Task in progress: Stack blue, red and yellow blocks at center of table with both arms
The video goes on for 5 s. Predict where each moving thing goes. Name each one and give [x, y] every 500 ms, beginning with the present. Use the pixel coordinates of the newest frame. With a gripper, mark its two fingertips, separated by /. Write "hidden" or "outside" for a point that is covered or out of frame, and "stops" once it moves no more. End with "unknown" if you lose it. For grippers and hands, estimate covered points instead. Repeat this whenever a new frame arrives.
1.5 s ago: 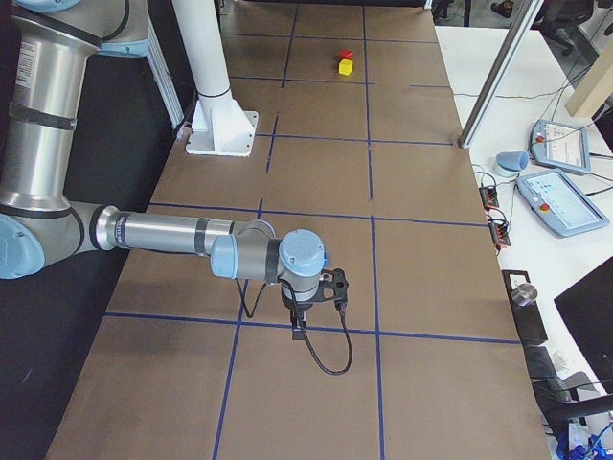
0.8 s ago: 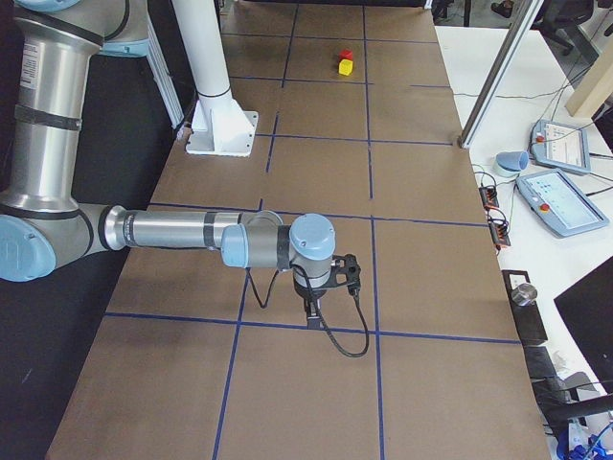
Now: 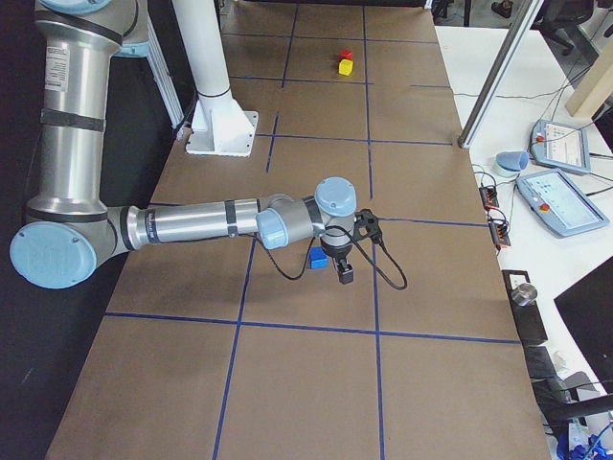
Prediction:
blue block: [318, 258] [318, 258] [318, 258] [318, 258] [320, 254] [326, 239] [329, 193] [332, 144] [332, 127] [331, 133] [330, 134]
robot's right gripper: [332, 251]/[343, 278] [327, 238]/[336, 262] [320, 242]/[329, 265] [313, 249]/[322, 272] [312, 251]/[321, 271] [323, 234]/[327, 247] [337, 172]/[338, 183] [336, 129]/[336, 138] [331, 125]/[331, 133] [330, 133]/[330, 141] [344, 120]/[344, 134]

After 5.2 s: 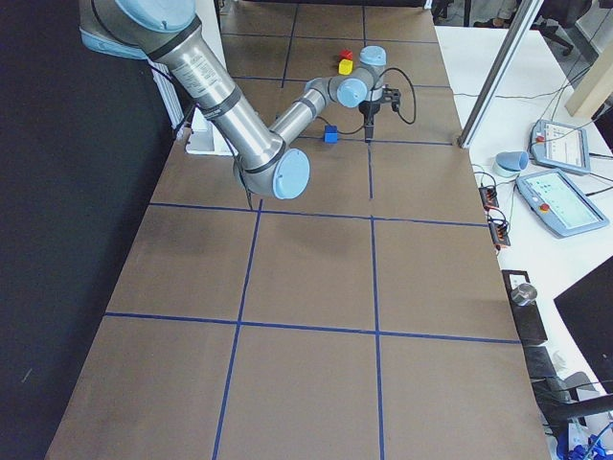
red block: [346, 57] [346, 57] [346, 57] [346, 57] [346, 57] [346, 57] [346, 57] [348, 49] [351, 41] [348, 53] [341, 81]
robot's left gripper: outside/[330, 1] outside [352, 5]/[344, 11] [354, 33]/[345, 40] [351, 48]/[343, 55] [349, 55]/[341, 63] [347, 61]/[342, 67] [347, 61]/[343, 65] [354, 45]/[350, 51] [352, 51]/[350, 56] [338, 82]/[337, 89]
robot's right gripper: [365, 126]/[366, 142] [394, 180]/[403, 200] [368, 267]/[383, 294] [340, 295]/[353, 325] stops

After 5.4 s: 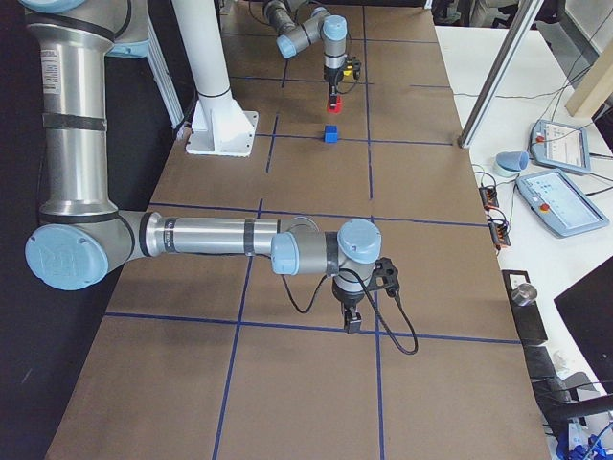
red block: [334, 104] [331, 121] stops
robot's left gripper: [333, 105]/[333, 113] [329, 121]/[330, 129] [328, 123]/[328, 132] [329, 126]/[330, 134] [330, 125]/[330, 134] [329, 125]/[329, 134] [335, 118]/[335, 131] [351, 90]/[347, 101] [353, 64]/[345, 73] stops

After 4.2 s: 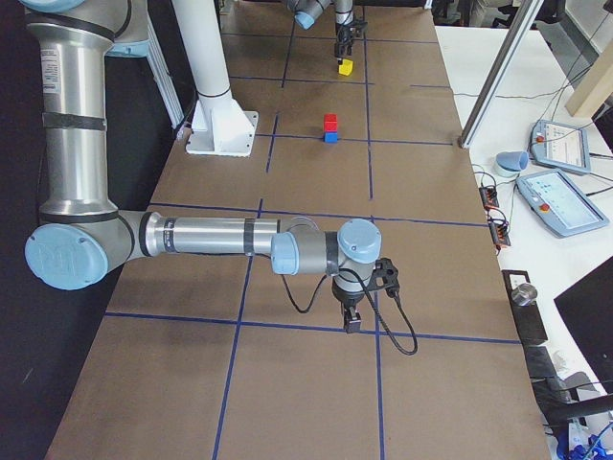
yellow block: [346, 67] [346, 67] [346, 67] [346, 67] [346, 66] [347, 64] [341, 79] [336, 95] [330, 111] stops
robot's left gripper: [350, 61]/[342, 69] [349, 60]/[343, 69] [350, 64]/[344, 73] [350, 68]/[345, 77] [348, 71]/[345, 77] [350, 68]/[348, 75] [341, 90]/[341, 97] [335, 112]/[335, 119] [332, 116]/[332, 124] stops

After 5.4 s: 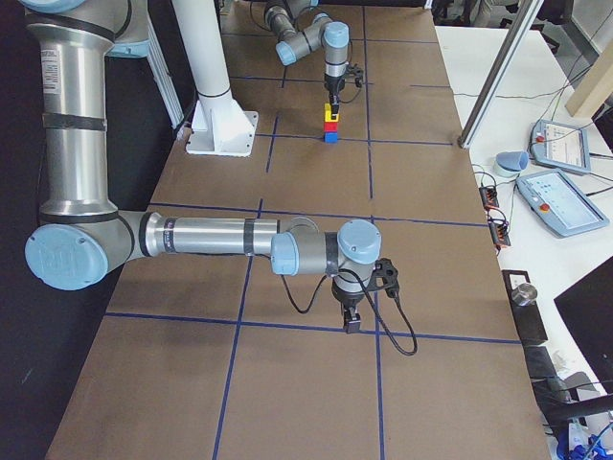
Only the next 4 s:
robot's left gripper: [333, 116]/[333, 124] [334, 113]/[335, 123] [343, 95]/[343, 107] [357, 58]/[352, 68] [361, 17]/[355, 25] outside/[343, 5] outside/[334, 4] stops

